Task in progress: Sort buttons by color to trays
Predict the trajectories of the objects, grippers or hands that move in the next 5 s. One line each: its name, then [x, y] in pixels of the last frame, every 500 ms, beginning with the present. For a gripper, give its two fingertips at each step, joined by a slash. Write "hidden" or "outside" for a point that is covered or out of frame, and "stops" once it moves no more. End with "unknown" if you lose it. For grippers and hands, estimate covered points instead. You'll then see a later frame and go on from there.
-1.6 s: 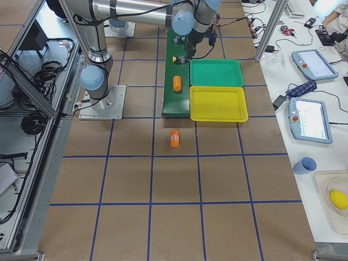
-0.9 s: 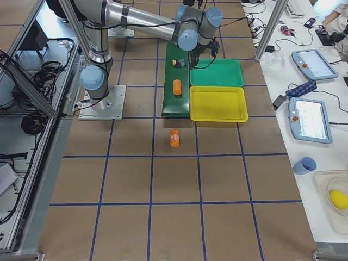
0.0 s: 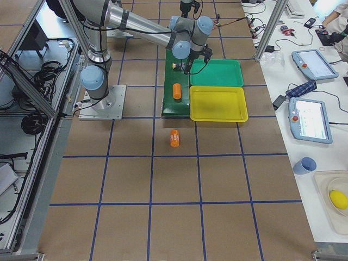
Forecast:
orange cylinder: [177, 91] [177, 94] [177, 96] [177, 98] [177, 101] [177, 104] [178, 107] [179, 111] [180, 115] [180, 118] [180, 121]
yellow push button: [178, 66] [178, 68] [178, 70] [178, 72] [180, 73] [186, 71] [193, 79] [200, 88] [208, 98] stops
green push button: hidden hidden [204, 22] [204, 22] [204, 22] [204, 22] [202, 18] [200, 14] [199, 9] [192, 16] [184, 24]
robot's left gripper: [182, 25]/[181, 28] [186, 18]/[184, 24] [195, 8]/[194, 14] [198, 12]/[199, 18] [199, 16]/[200, 21] [199, 17]/[200, 23] [199, 20]/[200, 24] [198, 17]/[199, 19] [191, 10]/[192, 12] [183, 19]/[182, 21] [179, 23]/[179, 26]
robot's right gripper: [188, 62]/[186, 73] [186, 64]/[183, 75] [185, 66]/[182, 77] [185, 67]/[182, 77] [184, 70]/[182, 78] [189, 70]/[188, 74] [208, 77]/[208, 81] [209, 82]/[208, 91] [194, 79]/[193, 90] [188, 76]/[186, 88] [186, 75]/[184, 87]

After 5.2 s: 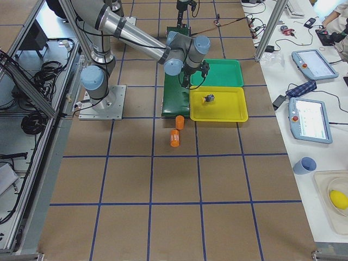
green push button: hidden hidden hidden [178, 76] [178, 79] [178, 81] [178, 82] [179, 83] [190, 76] [201, 68] [210, 64]
robot's left gripper: [178, 25]/[177, 27] [176, 25]/[176, 28] [179, 20]/[178, 26] [184, 1]/[183, 8] outside outside outside stops
robot's right gripper: [185, 74]/[183, 86] [185, 74]/[183, 86] [185, 73]/[184, 85] [185, 73]/[184, 85] [185, 73]/[184, 85] [184, 73]/[183, 86] [182, 74]/[181, 86] [181, 78]/[180, 85] [184, 78]/[184, 83] [206, 63]/[205, 67] [211, 59]/[211, 67]

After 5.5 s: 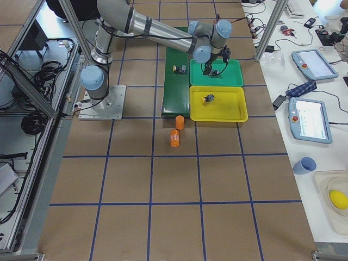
yellow push button: [179, 70] [179, 72] [179, 75] [179, 77] [179, 79] [179, 81] [179, 83] [191, 84] [203, 85] [215, 92] [227, 104]
robot's right gripper: [204, 62]/[204, 74] [186, 77]/[186, 88] [184, 75]/[183, 88] [183, 74]/[182, 87] [182, 74]/[181, 87] [181, 75]/[180, 88] [182, 78]/[181, 89] [185, 82]/[184, 88] [204, 81]/[204, 87] [216, 85]/[217, 92] [206, 75]/[208, 87]

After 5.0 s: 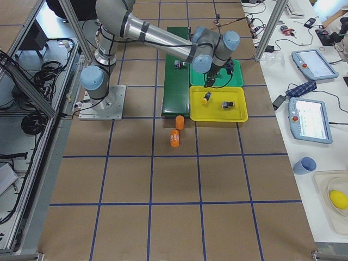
green push button: [180, 65] [180, 67] [180, 69] [180, 71] [180, 73] [180, 75] [179, 77] [179, 79] [182, 80] [191, 76] [201, 73]
robot's right gripper: [205, 74]/[206, 86] [184, 72]/[184, 84] [182, 77]/[181, 89] [181, 75]/[180, 88] [181, 73]/[180, 87] [180, 74]/[179, 87] [179, 74]/[178, 87] [179, 74]/[178, 87] [180, 75]/[179, 87] [184, 79]/[184, 85] [203, 74]/[203, 80]

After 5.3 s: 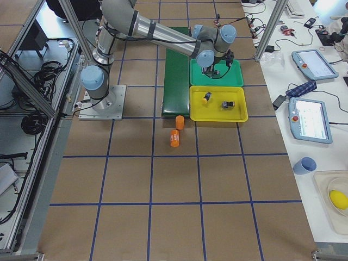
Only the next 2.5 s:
green push button: [207, 70] [209, 76] stops
robot's right gripper: [207, 67]/[207, 72] [213, 63]/[212, 73] [203, 37]/[202, 48] [190, 33]/[191, 43] [188, 35]/[188, 47] [187, 35]/[188, 47]

